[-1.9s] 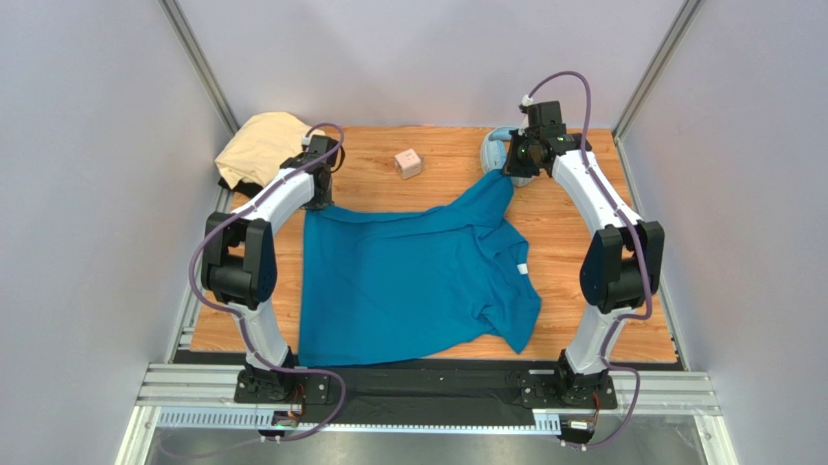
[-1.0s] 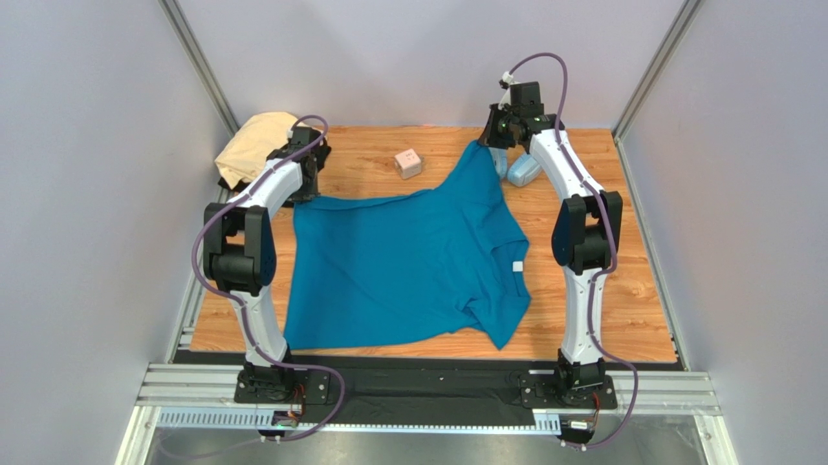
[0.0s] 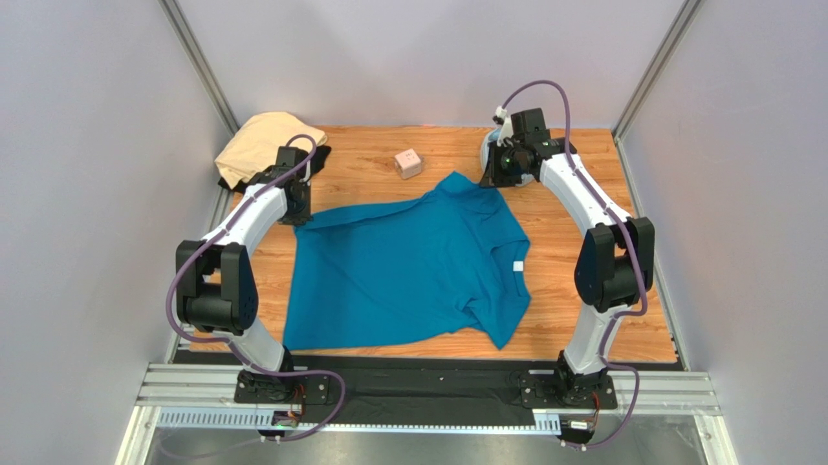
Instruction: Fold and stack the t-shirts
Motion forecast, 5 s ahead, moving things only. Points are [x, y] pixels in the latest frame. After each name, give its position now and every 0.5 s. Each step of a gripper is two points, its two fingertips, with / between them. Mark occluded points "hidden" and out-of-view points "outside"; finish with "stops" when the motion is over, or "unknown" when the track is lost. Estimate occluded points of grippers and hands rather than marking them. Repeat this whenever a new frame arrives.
robot's left gripper: [297, 224]/[297, 224] [288, 230]/[288, 230] [299, 240]/[299, 240] [295, 248]/[295, 248] [289, 232]/[289, 232] [293, 258]/[293, 258] [290, 255]/[293, 255] [302, 235]/[302, 235] [320, 244]/[320, 244] [315, 245]/[315, 245] [314, 231]/[314, 231]
robot's right gripper: [483, 185]/[483, 185] [500, 203]/[500, 203] [502, 220]/[502, 220] [509, 230]/[509, 230] [523, 225]/[523, 225] [518, 229]/[518, 229] [514, 237]/[521, 238] [501, 202]/[507, 204] [492, 220]/[493, 221] [501, 219]/[501, 219] [509, 218]/[509, 218]

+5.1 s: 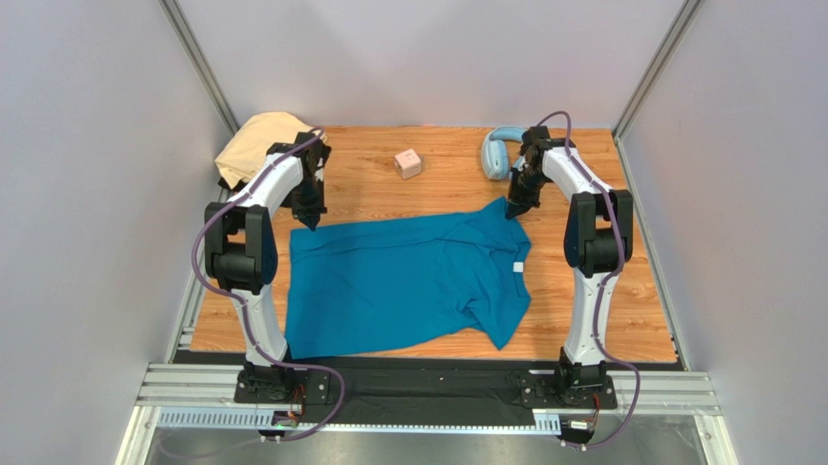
teal t-shirt: [404, 279] [404, 279] [404, 279] [410, 280] [416, 279] [433, 272] [439, 270] [438, 269] [433, 261] stops
robot's left gripper: [314, 230]/[314, 230] [318, 236]/[318, 236] [310, 264]/[310, 264] [306, 255]/[306, 255] [308, 255]/[308, 255] [315, 228]/[315, 228] [323, 227]/[323, 227] [348, 273]/[348, 273] [348, 255]/[348, 255] [345, 252]/[345, 252] [338, 251]/[338, 251]
robot's right gripper: [508, 217]/[508, 217] [498, 223]/[498, 223] [498, 226]/[498, 226] [504, 228]/[504, 228] [513, 230]/[513, 230] [536, 227]/[536, 227] [541, 210]/[544, 212] [508, 276]/[511, 276] [496, 263]/[496, 263] [493, 250]/[496, 250] [503, 263]/[515, 263]

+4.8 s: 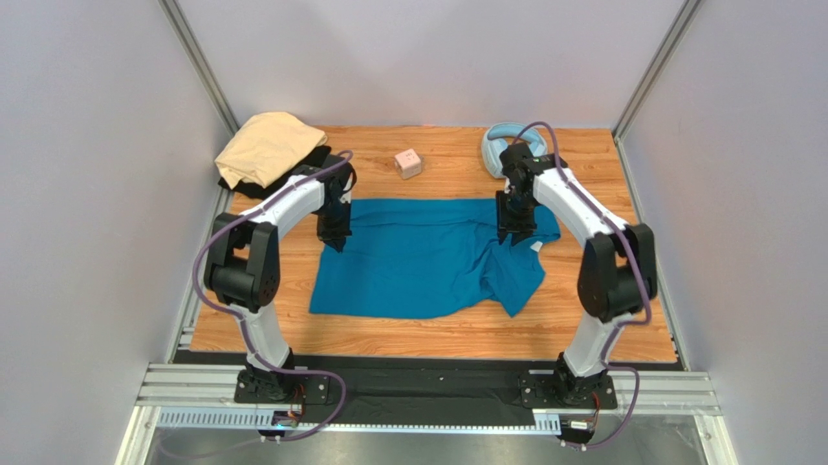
teal t-shirt: [431, 256] [431, 256] [431, 256] [431, 255] [431, 254] [431, 253] [430, 249] [427, 243] stops
robot's left gripper: [341, 251]/[341, 251] [338, 262]/[338, 262] [335, 268]/[335, 268] [336, 268]/[336, 268] [335, 270]/[335, 270] [337, 272]/[337, 272] [341, 272]/[341, 272] [352, 272]/[352, 272] [354, 270]/[354, 270] [356, 266]/[356, 266] [357, 264]/[357, 264]
robot's right gripper: [501, 244]/[511, 244] [491, 291]/[505, 289] [484, 308]/[497, 306] [482, 311]/[495, 308] [487, 296]/[500, 293] [490, 291]/[500, 288] [497, 287]/[497, 287] [490, 236]/[490, 236] [477, 227]/[477, 227] [501, 242]/[505, 241] [512, 213]/[516, 212]

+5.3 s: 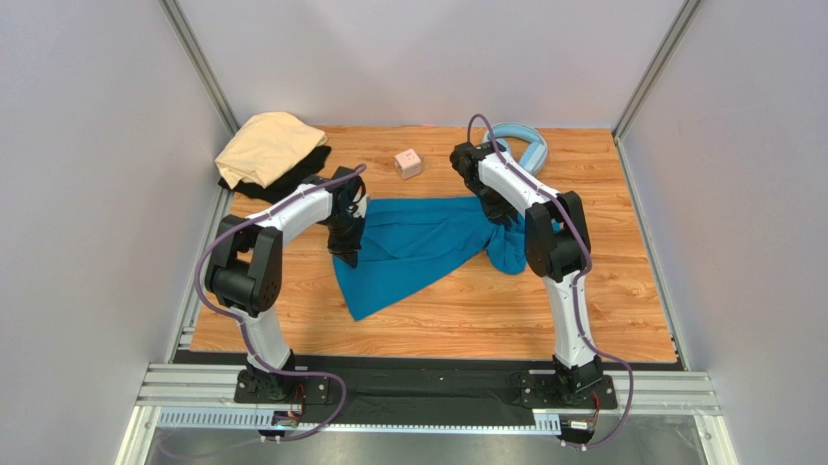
robot's right gripper: [512, 223]/[517, 221] [496, 231]/[507, 228] [469, 259]/[480, 256] [464, 264]/[474, 260] [495, 249]/[505, 247] [507, 245]/[517, 242] [515, 239]/[520, 238] [518, 231]/[518, 231] [524, 210]/[524, 210] [467, 200]/[467, 200] [456, 215]/[456, 215]

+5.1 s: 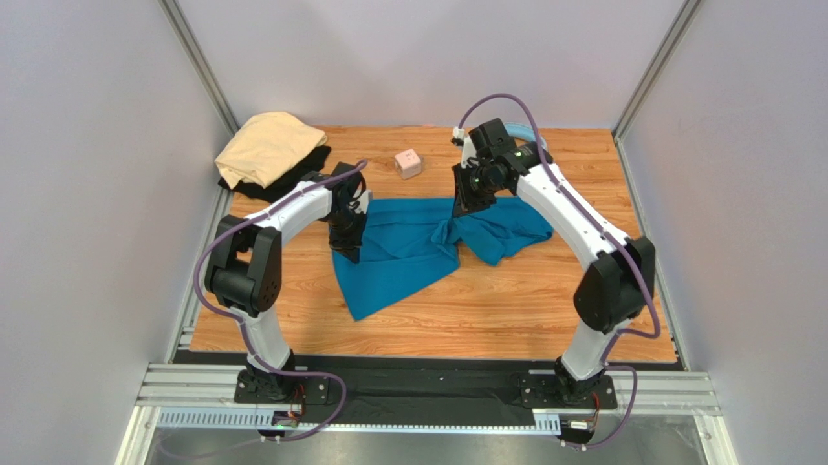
robot's right gripper: [456, 215]/[456, 215] [462, 222]/[464, 223] [473, 209]/[484, 209] [456, 217]/[472, 215] [448, 229]/[462, 226] [448, 235]/[463, 232] [446, 231]/[462, 229] [452, 236]/[460, 235] [462, 237]/[462, 237] [475, 223]/[475, 223] [478, 224]/[478, 224]

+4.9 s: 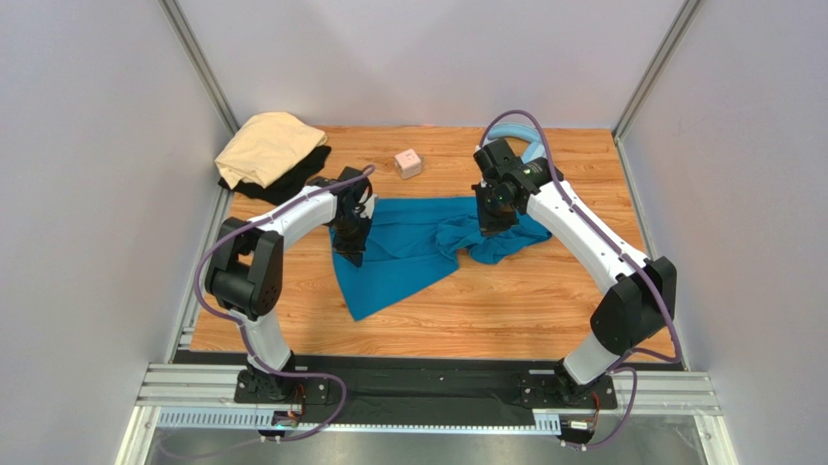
robot's left gripper: [361, 265]/[361, 265] [357, 268]/[357, 268] [360, 267]/[360, 267] [360, 270]/[363, 270] [351, 300]/[359, 301] [363, 311]/[371, 312] [365, 316]/[372, 317] [369, 322]/[369, 322] [362, 320]/[370, 321] [359, 303]/[367, 305] [357, 311]/[365, 313]
robot's right gripper: [485, 233]/[485, 233] [434, 169]/[434, 169] [430, 214]/[430, 214] [441, 219]/[441, 219] [454, 227]/[454, 227] [455, 230]/[455, 230] [460, 224]/[460, 224] [468, 224]/[468, 224] stops

